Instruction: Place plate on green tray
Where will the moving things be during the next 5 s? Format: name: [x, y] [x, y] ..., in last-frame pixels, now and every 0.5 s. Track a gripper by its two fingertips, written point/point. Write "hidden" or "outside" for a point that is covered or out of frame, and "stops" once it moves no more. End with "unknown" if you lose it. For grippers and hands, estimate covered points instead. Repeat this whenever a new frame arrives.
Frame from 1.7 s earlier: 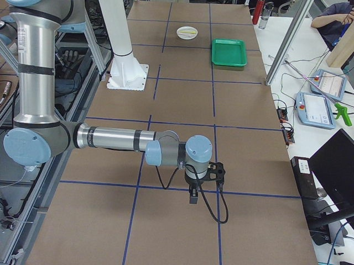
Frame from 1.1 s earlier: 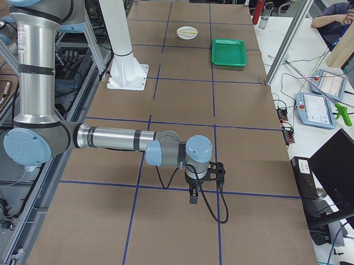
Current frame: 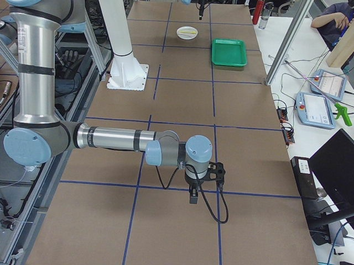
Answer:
white plate with yellow cutlery: [187, 33] [187, 33] [187, 33] [187, 33] [189, 33] [193, 33] [198, 32] [208, 34] [219, 37] [230, 40] [229, 44]
robot's left gripper: [200, 19]/[199, 22] [193, 25]/[191, 28] [191, 28]/[189, 31] [190, 31]/[188, 32] [189, 30]/[188, 31] [188, 29]/[188, 29] [197, 27]/[197, 27] [211, 32]/[211, 32] [221, 34]/[221, 34] [229, 36]/[229, 36] [228, 40]/[228, 40]

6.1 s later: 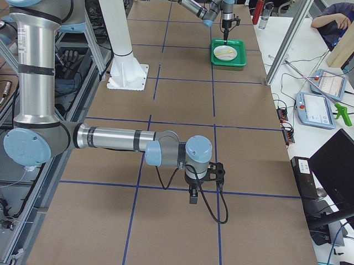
robot's left gripper: [224, 45]/[224, 46] [222, 35]/[221, 38] [215, 19]/[215, 22] [211, 4]/[210, 8] [205, 1]/[204, 5] [204, 1]/[203, 5] stops

